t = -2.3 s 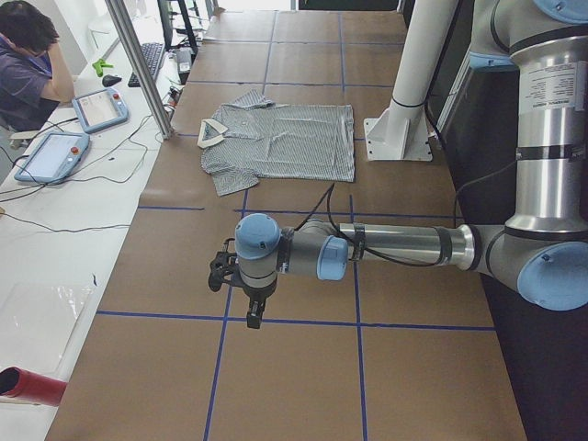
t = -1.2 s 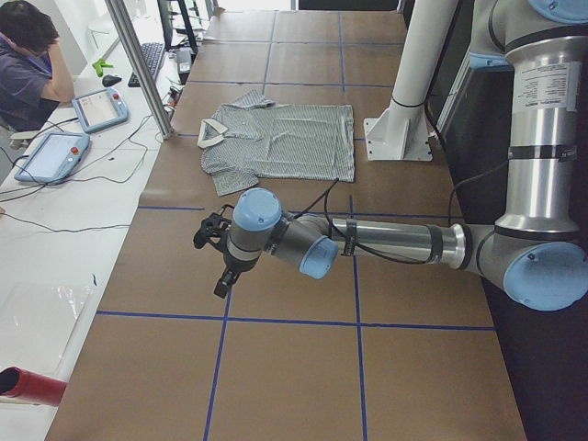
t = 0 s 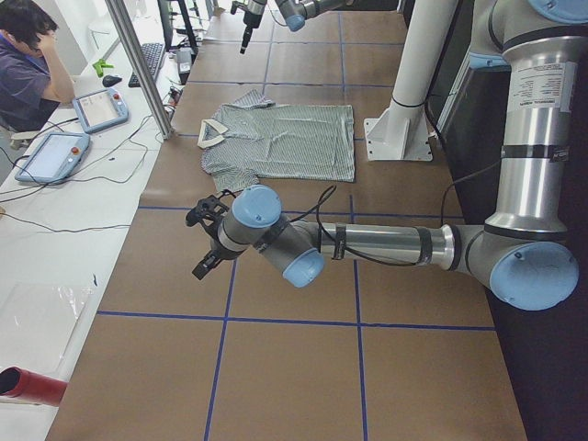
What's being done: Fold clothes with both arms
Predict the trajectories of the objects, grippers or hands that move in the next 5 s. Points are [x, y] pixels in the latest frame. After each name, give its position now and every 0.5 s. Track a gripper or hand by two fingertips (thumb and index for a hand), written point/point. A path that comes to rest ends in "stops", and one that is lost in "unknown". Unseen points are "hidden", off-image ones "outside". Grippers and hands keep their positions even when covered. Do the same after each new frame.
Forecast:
human hand: [39, 42]/[39, 32] [35, 39]/[39, 25] [33, 36]/[38, 20] [32, 35]/[36, 18] [31, 34]/[34, 16] [31, 33]/[34, 14] [34, 32]/[36, 13] [37, 31]/[38, 12] [45, 32]/[49, 20] [56, 34]/[67, 36] [50, 35]/[65, 41]
robot's left gripper: [201, 272]/[225, 250] [201, 273]/[225, 250] [202, 274]/[226, 251] [202, 275]/[226, 252] [202, 276]/[226, 253] [202, 276]/[226, 253] [202, 276]/[226, 253] [202, 276]/[226, 254] [202, 276]/[226, 253] [189, 258]/[215, 239] [197, 221]/[218, 201]
robot's right gripper: [243, 54]/[245, 47] [244, 79]/[246, 72] [249, 90]/[251, 82] [250, 96]/[252, 88] [252, 98]/[253, 91] [251, 95]/[251, 93] [251, 92]/[251, 91] [244, 102]/[244, 102] [241, 113]/[241, 112] [236, 107]/[239, 98] [241, 72]/[242, 62]

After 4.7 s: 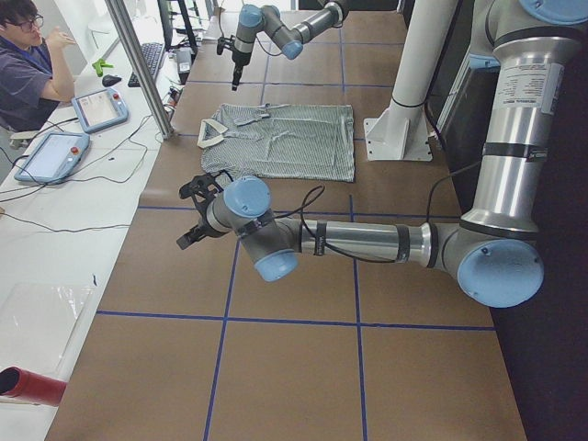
human hand: [61, 35]/[74, 42] [42, 36]/[59, 40] [39, 34]/[44, 28] [35, 34]/[37, 25] [30, 35]/[32, 26] [26, 36]/[28, 27] [28, 37]/[31, 29] [29, 38]/[34, 32] [33, 38]/[37, 32] [37, 37]/[40, 30] [41, 36]/[43, 28]
robot's left gripper: [186, 243]/[213, 226] [202, 208]/[218, 186] [214, 196]/[218, 176] [218, 198]/[219, 183] [217, 197]/[221, 184] [215, 197]/[218, 186] [215, 196]/[218, 187] [217, 197]/[220, 188] [218, 192]/[218, 192] [219, 173]/[219, 173] [224, 147]/[224, 147]
robot's right gripper: [235, 93]/[238, 82] [245, 63]/[245, 53] [248, 55]/[247, 45] stops

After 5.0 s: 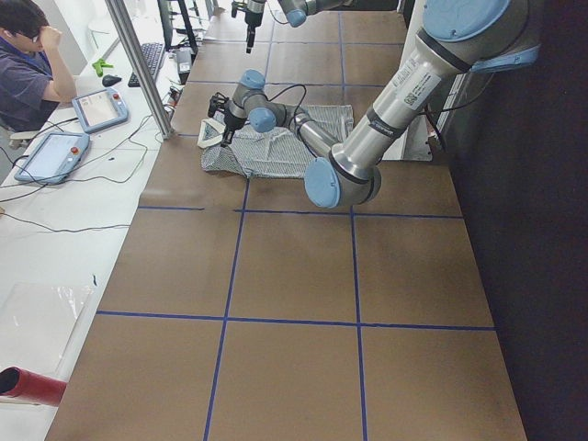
robot's left gripper: [223, 148]/[223, 147] [229, 140]/[229, 140] [231, 142]/[232, 137] [246, 140]/[251, 123] [277, 148]/[283, 130] [313, 167]/[316, 149] [336, 179]/[336, 169] [349, 179]/[349, 170] stops
robot's right gripper: [249, 55]/[249, 45] [249, 56]/[249, 46] [250, 57]/[250, 47] [261, 69]/[264, 60] [302, 89]/[306, 82] [331, 100]/[334, 93] stops

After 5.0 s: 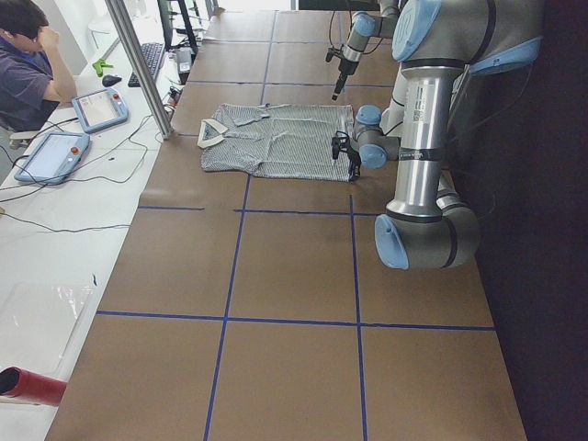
striped polo shirt: [278, 141] [278, 141] [278, 141] [278, 141] [278, 141] [278, 141] [278, 141] [279, 141] [284, 136] [289, 131] [284, 132]
robot's left gripper: [351, 181]/[351, 174] [351, 179]/[351, 178] [351, 177]/[351, 177] [351, 174]/[351, 173] [351, 172]/[351, 172] [351, 172]/[351, 172] [351, 172]/[351, 172] [351, 171]/[351, 171] [354, 156]/[354, 156] [359, 112]/[359, 112] [337, 109]/[337, 109]
robot's right gripper: [334, 100]/[337, 93] [335, 101]/[338, 93] [337, 102]/[340, 95] [344, 106]/[347, 100] [346, 110]/[349, 104] [348, 111]/[350, 105] [348, 111]/[351, 106] [347, 109]/[348, 109] [345, 100]/[345, 99] [350, 60]/[351, 60] [339, 51]/[339, 51]

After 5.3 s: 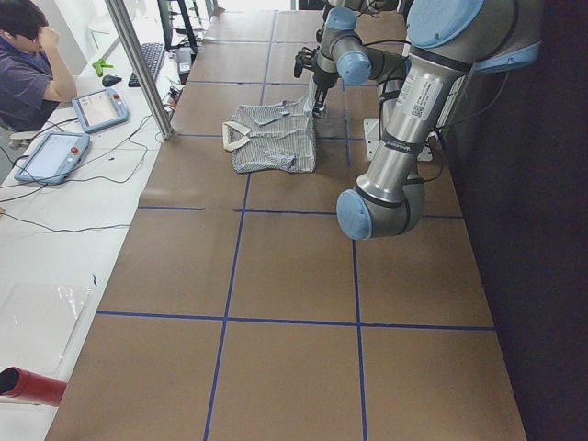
striped polo shirt: [277, 134] [273, 136] [270, 137] [266, 138] stops
robot's left gripper: [318, 112]/[318, 112] [285, 115]/[285, 115] [256, 131]/[256, 131] [240, 149]/[240, 149] [237, 157]/[237, 157] [243, 158]/[247, 148] [272, 163]/[277, 146] [291, 168]/[291, 159] [296, 173]/[296, 165] [299, 172]/[299, 166] [301, 168]/[301, 167]
robot's right gripper: [321, 53]/[322, 53] [287, 52]/[287, 52] [254, 69]/[254, 69] [237, 91]/[237, 90] [241, 97]/[241, 97] [242, 93]/[248, 86] [249, 86]/[255, 77] stops

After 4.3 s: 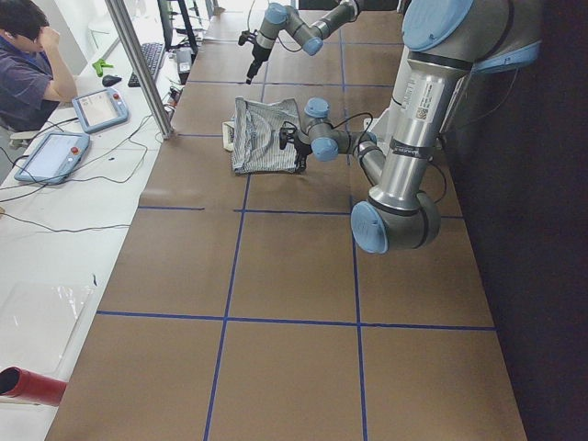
striped polo shirt: [266, 137] [264, 137] [263, 137] [256, 144] [243, 157] [236, 164] [232, 167] stops
robot's left gripper: [298, 173]/[298, 165] [300, 169]/[300, 167] [295, 168]/[295, 167] [261, 183]/[261, 183] [212, 195]/[212, 195] [179, 196]/[179, 195] [182, 200]/[193, 188] [184, 198]/[197, 183] stops
robot's right gripper: [249, 85]/[255, 77] [249, 86]/[255, 77] [249, 85]/[255, 77] [249, 86]/[255, 77] [249, 85]/[255, 77] [249, 86]/[255, 77] [241, 96]/[249, 88] [232, 115]/[240, 111] [233, 127]/[241, 122] [234, 133]/[241, 128] [232, 136]/[240, 131]

